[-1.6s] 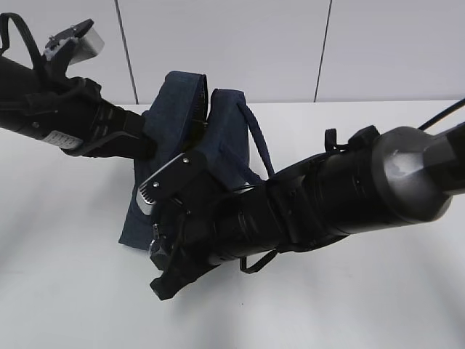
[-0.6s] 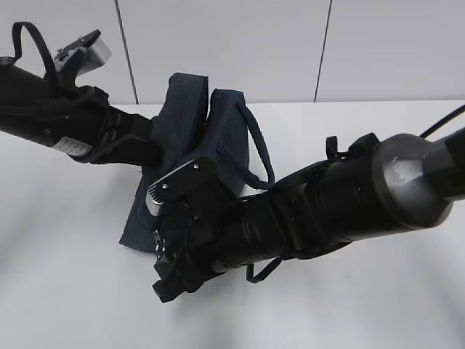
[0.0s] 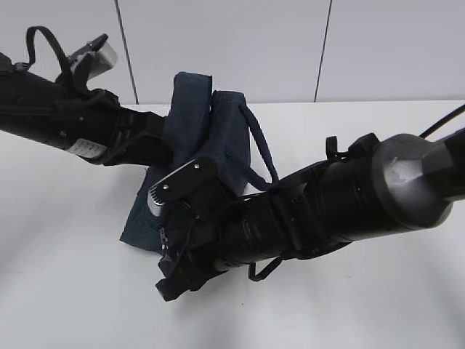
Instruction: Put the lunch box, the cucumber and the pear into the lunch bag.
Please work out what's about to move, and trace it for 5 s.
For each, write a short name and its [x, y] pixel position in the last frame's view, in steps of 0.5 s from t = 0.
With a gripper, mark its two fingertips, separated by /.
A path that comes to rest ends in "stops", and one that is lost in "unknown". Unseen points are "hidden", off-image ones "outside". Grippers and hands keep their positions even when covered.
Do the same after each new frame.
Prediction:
robot's left gripper: [174, 160]/[174, 160] [184, 156]/[184, 156] [184, 156]/[184, 156] [184, 156]/[184, 156] [185, 157]/[185, 157] [185, 157]/[185, 157] [184, 156]/[184, 156] [182, 154]/[183, 154] [181, 156]/[181, 156] stops
robot's right gripper: [162, 273]/[181, 253] [177, 264]/[197, 247] [173, 265]/[188, 252] [174, 261]/[189, 248] [174, 257]/[189, 245] [177, 253]/[180, 250] [166, 257]/[167, 256] [159, 232]/[160, 231] [157, 204]/[158, 203] [163, 187]/[165, 186] [184, 161]/[185, 160]

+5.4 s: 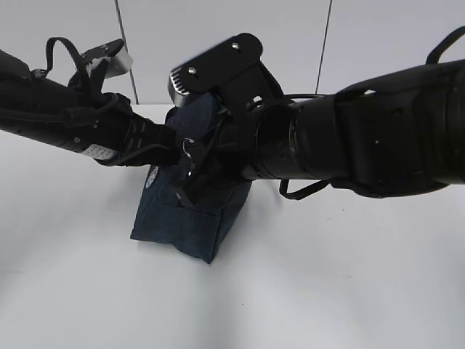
dark blue lunch bag: [201, 169] [202, 168] [202, 167] [202, 167] [203, 170] [203, 171] [204, 173] [204, 178] [202, 186] [197, 195] [195, 201]
robot's left gripper: [178, 159]/[178, 159] [179, 162]/[179, 162] [178, 158]/[179, 158] [178, 149]/[179, 149] [180, 153]/[188, 152] [183, 162]/[191, 161] [186, 170]/[187, 170] [183, 180]/[184, 180] [184, 192]/[184, 192] [178, 189]/[178, 189] [175, 196]/[175, 196]
robot's right gripper: [195, 153]/[196, 153] [198, 142]/[199, 141] [198, 138]/[199, 137] [195, 139]/[196, 138] [191, 135]/[192, 134] [188, 115]/[189, 114] [190, 108]/[191, 107] [187, 99]/[188, 98] [180, 82]/[181, 80] [187, 74]/[188, 73] [185, 72]/[186, 71]

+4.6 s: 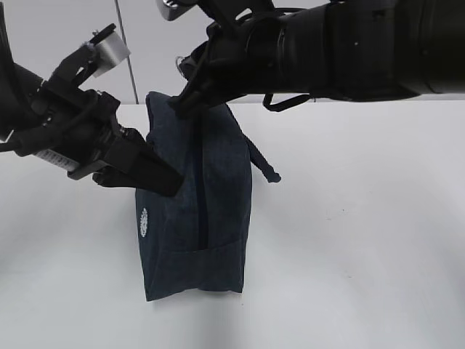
dark blue lunch bag: [196, 197] [195, 202] [193, 207] [192, 207] [188, 211] [178, 213] [168, 220] [157, 225] [150, 229] [146, 230] [145, 231]
robot's left gripper: [177, 189]/[177, 189] [174, 198]/[174, 198] [171, 208]/[171, 208] [169, 213]/[169, 213] [160, 214]/[160, 214] [135, 213]/[136, 213] [120, 223]/[120, 223] [100, 231]/[100, 231] [80, 242]/[80, 242] [73, 244]/[73, 244] [71, 244]/[71, 244]
robot's right gripper: [189, 71]/[190, 71] [183, 72]/[185, 71] [190, 76]/[191, 75] [202, 71]/[203, 70] [200, 80]/[201, 79] [208, 76]/[208, 76] [208, 100]/[208, 100] [209, 121]/[210, 120] [208, 124]/[209, 124] [216, 115]/[217, 115] [217, 119]/[217, 119]

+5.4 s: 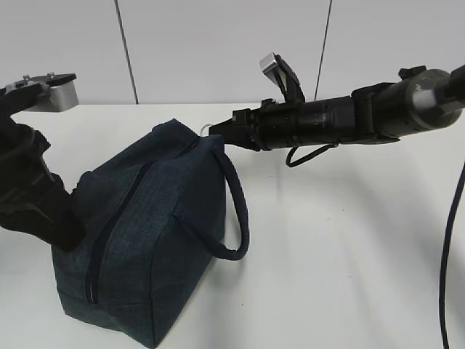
dark blue lunch bag: [143, 232] [149, 222] [150, 225] [143, 228] [140, 228] [139, 228] [138, 229] [135, 231] [134, 222] [132, 213] [132, 206]
robot's left gripper: [70, 244]/[71, 244] [83, 219]/[83, 219] [78, 212]/[83, 212] [69, 226]/[95, 231] [87, 114]/[119, 118] [127, 100]/[155, 102] [146, 114]/[170, 116] [155, 126]/[167, 128] [162, 124]/[163, 124] [160, 108]/[161, 108] [158, 98]/[158, 98]
robot's right gripper: [214, 136]/[214, 136] [212, 134]/[212, 134] [212, 134]/[213, 134] [207, 122]/[208, 122] [205, 119]/[206, 120] [205, 120]/[206, 120] [205, 120]/[205, 120] [205, 120]/[205, 120] [205, 122]/[205, 122] [204, 126]/[205, 126] [208, 127]/[209, 127]

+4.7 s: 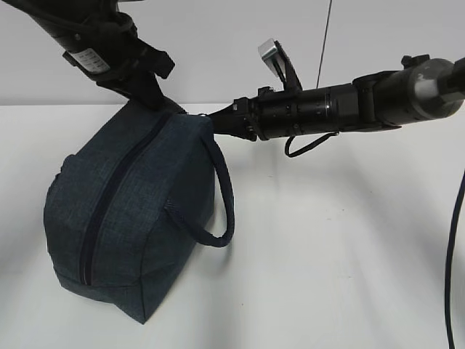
robot's left gripper: [159, 103]/[159, 103] [158, 96]/[159, 97] [162, 93]/[162, 93] [163, 92]/[164, 92] [163, 91]/[164, 91] [159, 88]/[160, 88] [149, 82]/[170, 84] [92, 88]/[128, 97] [24, 109]/[63, 116] outside/[37, 177] outside
robot's right gripper: [205, 126]/[206, 126] [213, 131]/[214, 131] [223, 143]/[223, 143] [228, 156]/[228, 156] [230, 160]/[230, 160] [232, 170]/[246, 171] [231, 150]/[248, 150] [260, 147]/[281, 144] [319, 137]/[344, 128] [355, 116]/[385, 106] [408, 117]/[439, 107]

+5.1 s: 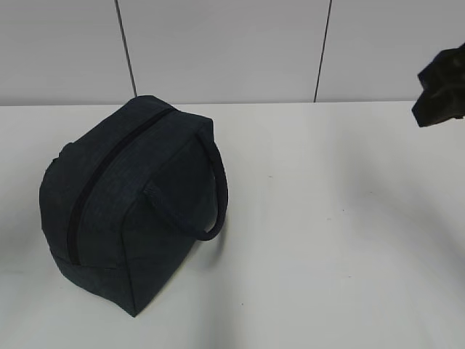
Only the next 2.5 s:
robot's right gripper: [419, 120]/[451, 111] outside outside stops

